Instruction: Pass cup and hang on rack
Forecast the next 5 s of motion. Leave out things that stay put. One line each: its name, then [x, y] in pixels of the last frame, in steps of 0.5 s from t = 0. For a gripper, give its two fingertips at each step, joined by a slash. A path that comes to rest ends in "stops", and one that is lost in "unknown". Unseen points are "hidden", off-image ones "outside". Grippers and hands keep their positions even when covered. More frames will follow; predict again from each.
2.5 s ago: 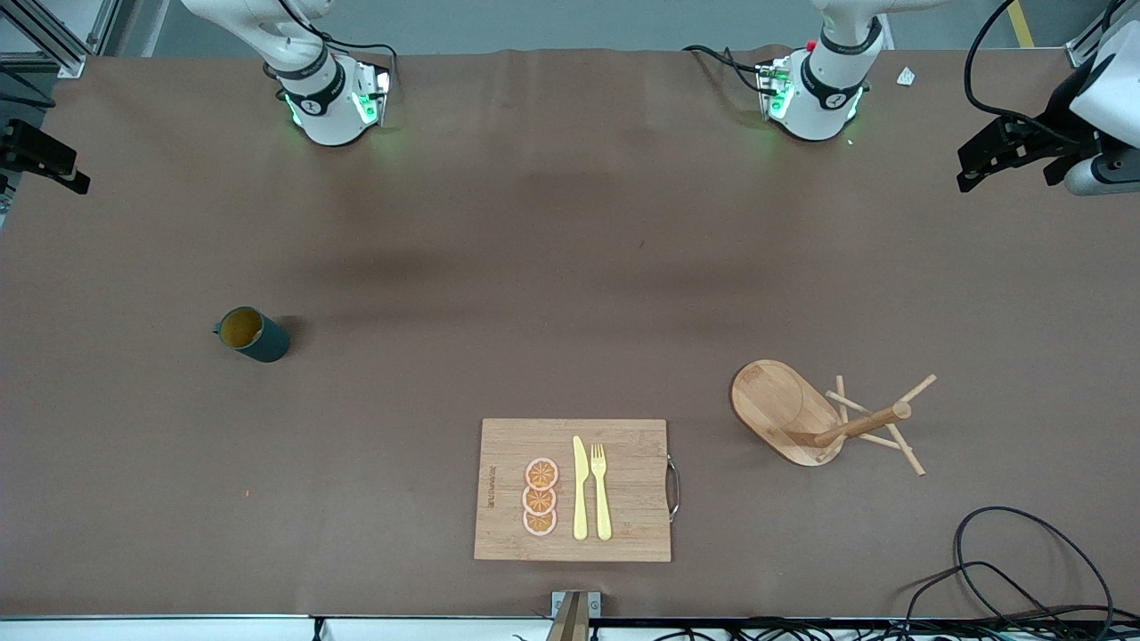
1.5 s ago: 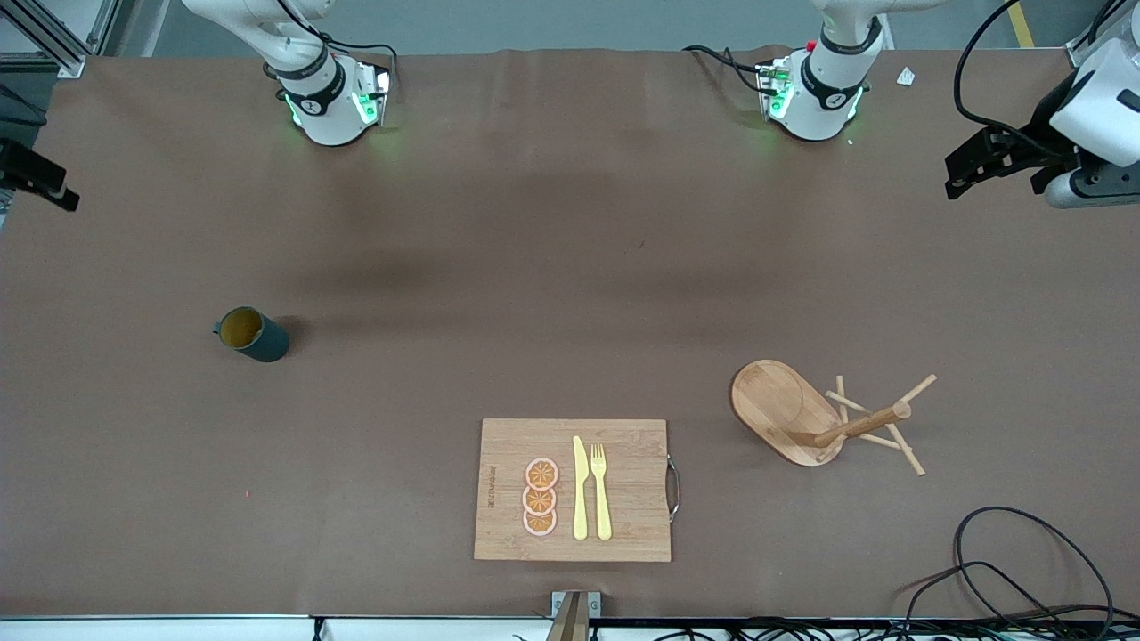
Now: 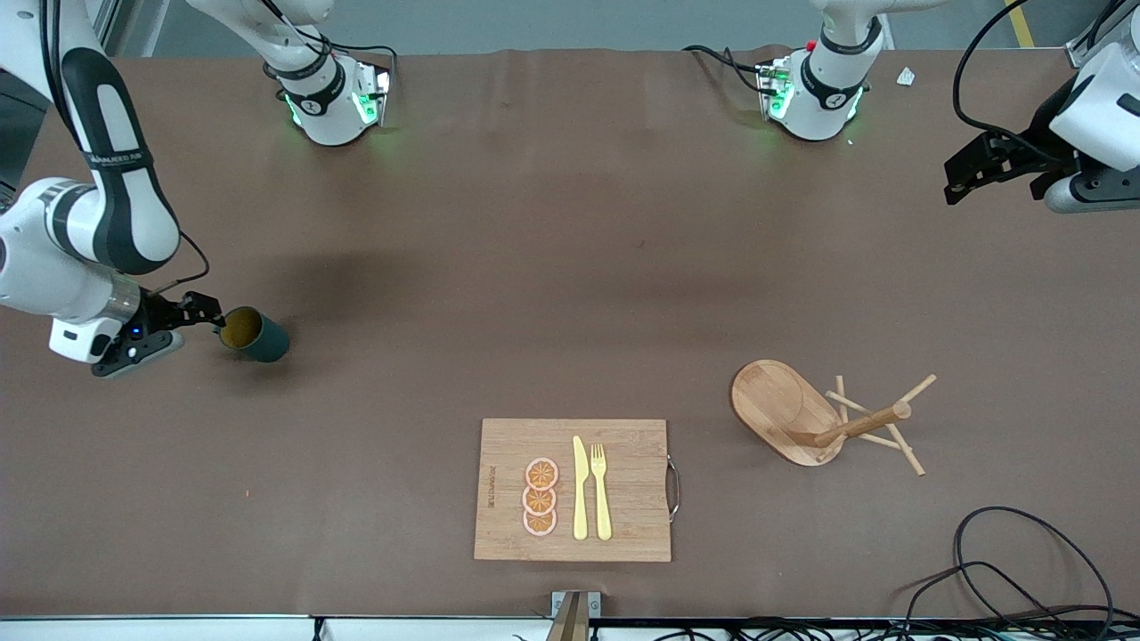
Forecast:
dark teal mug: [253, 335] [256, 335] [267, 331] [311, 323] [422, 312] [531, 317] [561, 324] [578, 309] [584, 301] stops
robot's left gripper: [950, 199]/[1029, 194] [950, 199]/[1029, 194] [949, 199]/[1028, 194] [949, 199]/[1029, 194] [949, 199]/[1029, 194] [950, 199]/[1029, 194] [950, 199]/[1029, 194] [947, 199]/[1026, 194] [917, 203]/[996, 202] [879, 203]/[956, 198] [801, 203]/[875, 194]
robot's right gripper: [174, 344]/[219, 322] [210, 346]/[235, 332] [237, 340]/[238, 339] [280, 331]/[281, 330] [398, 309]/[401, 308] [510, 313]/[512, 313] [539, 321]/[541, 321] [556, 305]/[558, 305] [560, 295]/[575, 296] [521, 292]/[570, 294] [370, 305]/[427, 311]

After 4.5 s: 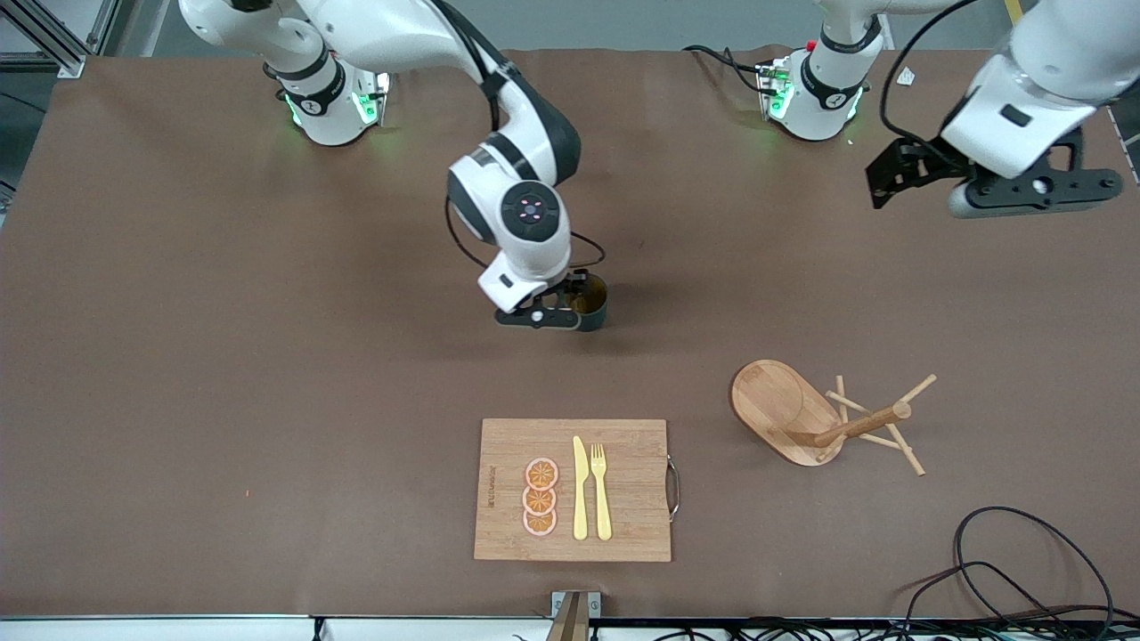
dark teal mug: [584, 301] [584, 301] [584, 301] [584, 301] [584, 301] [584, 301] [584, 301] [584, 301] [584, 301] [584, 301] [616, 312]
robot's left gripper: [876, 203]/[952, 198] [798, 204]/[872, 194] [711, 216]/[781, 203] [633, 231]/[695, 211] [554, 270]/[602, 243] [533, 286]/[571, 257] [540, 294]/[572, 266] [548, 291]/[571, 270] [555, 293]/[572, 278] [562, 291]/[569, 285] [558, 301]/[565, 295]
robot's right gripper: [518, 292]/[567, 294] [363, 306]/[420, 312] [200, 319]/[261, 319] [95, 308]/[160, 308] [69, 299]/[136, 300] [72, 284]/[140, 284] [56, 274]/[127, 273] [43, 240]/[115, 240] [26, 213]/[101, 216] [15, 199]/[90, 203] [12, 193]/[88, 196]

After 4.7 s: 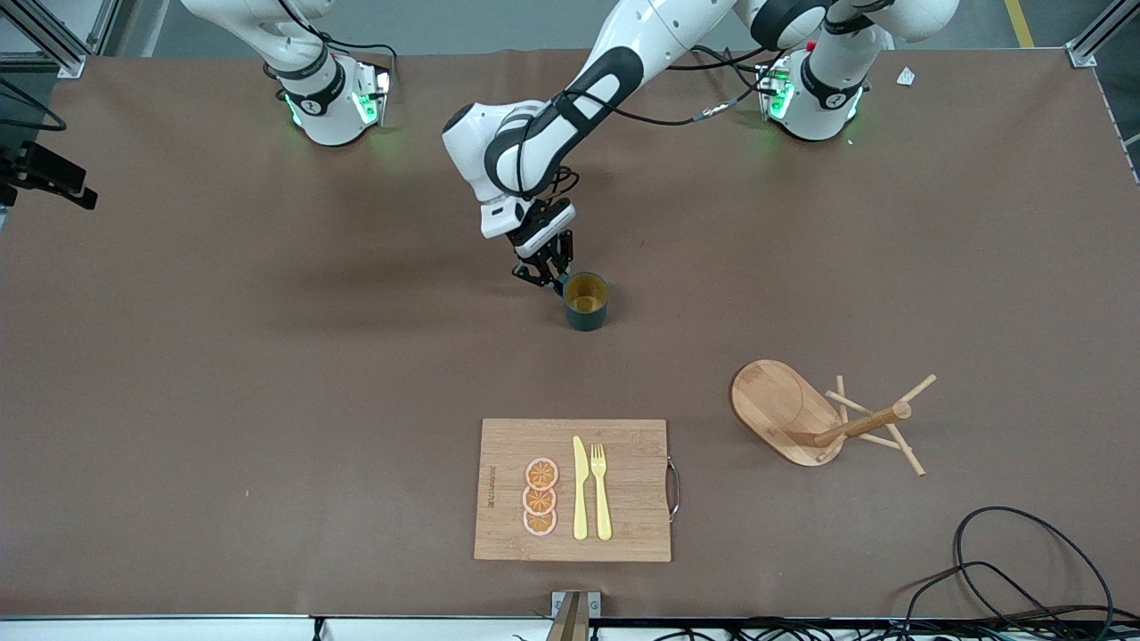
dark teal mug: [584, 301] [630, 317] [675, 333] [716, 348] [744, 358] [771, 368] [789, 379] [803, 387] [822, 394] [830, 398] [831, 399]
robot's left gripper: [561, 291]/[568, 285] [564, 307]/[572, 299] [626, 311]/[635, 301] [698, 334]/[705, 323] [761, 365]/[763, 352] [771, 369]/[773, 355] [802, 377]/[804, 363] [816, 387]/[816, 373] [840, 396]/[840, 382] [847, 400]/[846, 386] [847, 403]/[847, 389]
robot's right gripper: [17, 199]/[92, 202] [6, 186]/[83, 189] [7, 177]/[84, 179] [15, 175]/[90, 176] stops

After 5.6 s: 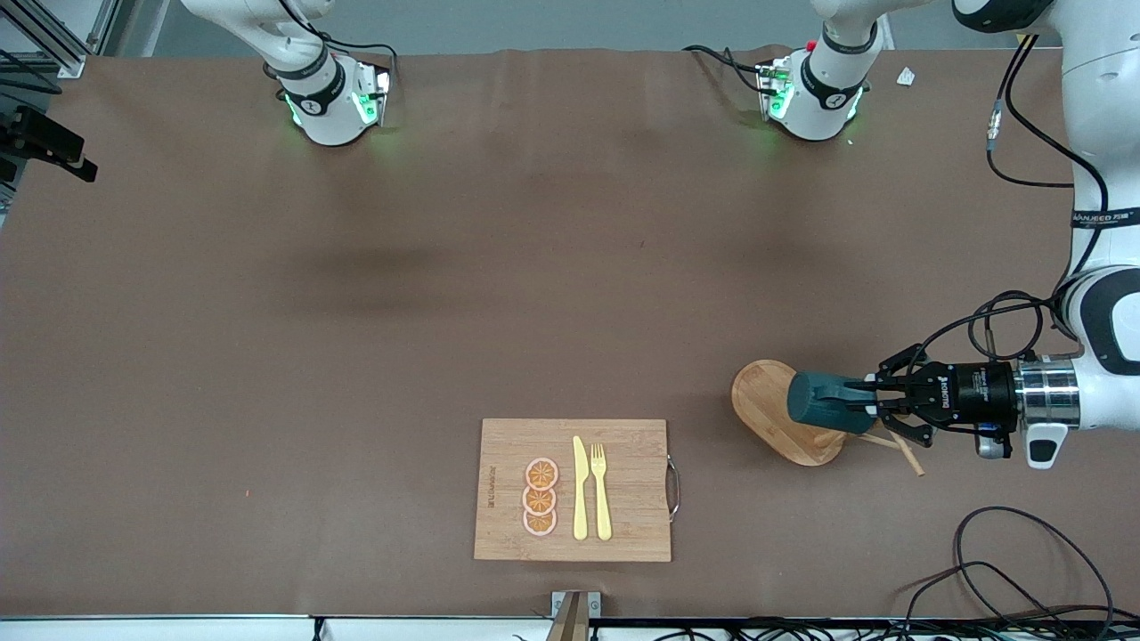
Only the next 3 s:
robot's left gripper: [847, 405]/[846, 389] [860, 427]/[857, 373] [854, 414]/[854, 352] [824, 352]/[859, 315] [877, 291]/[946, 281] [978, 242]/[1066, 233] [961, 175]/[1037, 167]

